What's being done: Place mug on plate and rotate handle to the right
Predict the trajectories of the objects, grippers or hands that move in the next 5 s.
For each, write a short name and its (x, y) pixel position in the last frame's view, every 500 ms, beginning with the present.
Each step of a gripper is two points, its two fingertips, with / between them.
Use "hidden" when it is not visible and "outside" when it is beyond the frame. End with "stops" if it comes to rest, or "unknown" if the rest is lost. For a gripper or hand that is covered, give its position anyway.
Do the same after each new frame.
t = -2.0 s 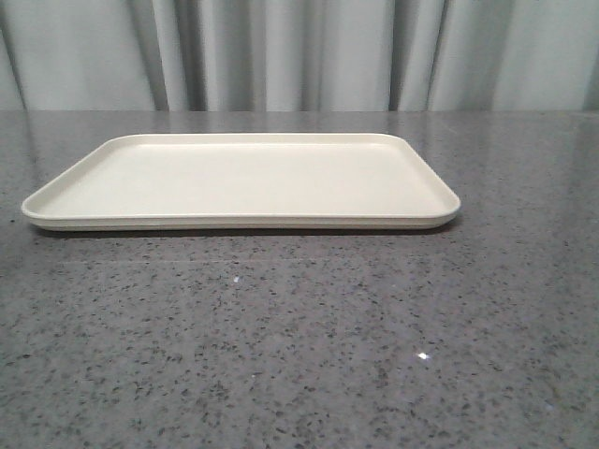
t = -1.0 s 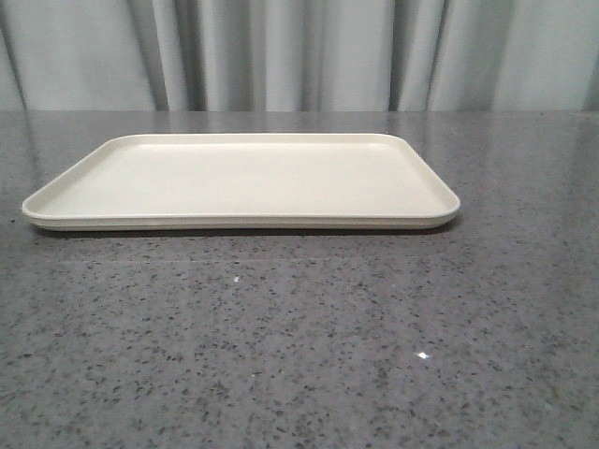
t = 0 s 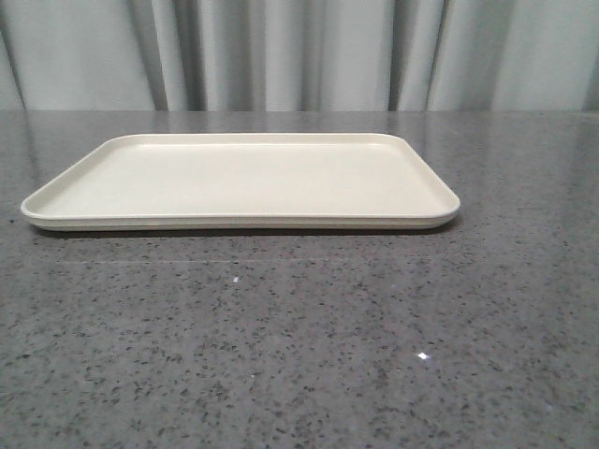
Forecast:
white smiley mug with black handle: hidden hidden hidden hidden hidden hidden (246, 95) (247, 110) (249, 125) (249, 133) (252, 141)
left gripper: outside outside outside outside outside outside (208, 74)/(192, 70) (210, 89)/(194, 85) (212, 104)/(196, 99) (215, 106)/(195, 101) (230, 77)/(190, 76)

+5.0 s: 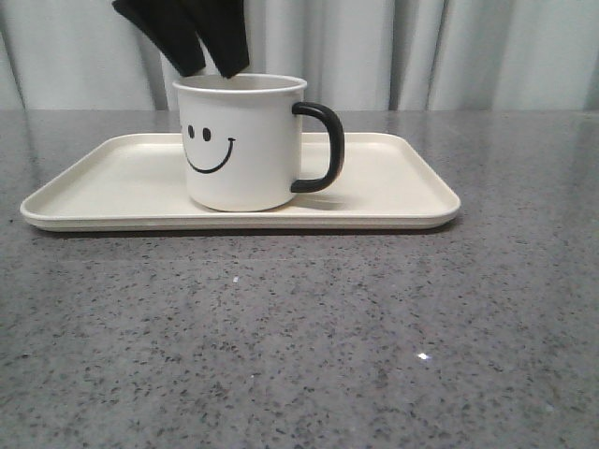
white smiley mug with black handle: (252, 141) (252, 141) (252, 141) (252, 141) (252, 141) (252, 141) (252, 141) (252, 141) (252, 141) (251, 138) (244, 123)
right gripper: outside outside outside outside outside outside outside (280, 41)/(325, 33) (270, 83)/(308, 78) (263, 114)/(292, 112) (267, 103)/(280, 100)

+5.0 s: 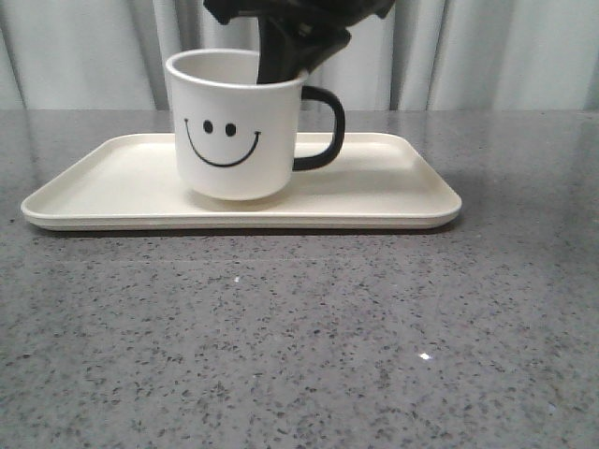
white smiley mug with black handle: (244, 123) (233, 6) (247, 24) (256, 75) (260, 116) (257, 122) (264, 117) (261, 129) stops
right gripper: (267, 103)/(280, 100) outside outside (264, 60)/(277, 57) (266, 92)/(279, 89) (267, 97)/(280, 94) (275, 92)/(287, 89) (274, 102)/(286, 99) (275, 104)/(287, 101) (270, 98)/(291, 89) outside

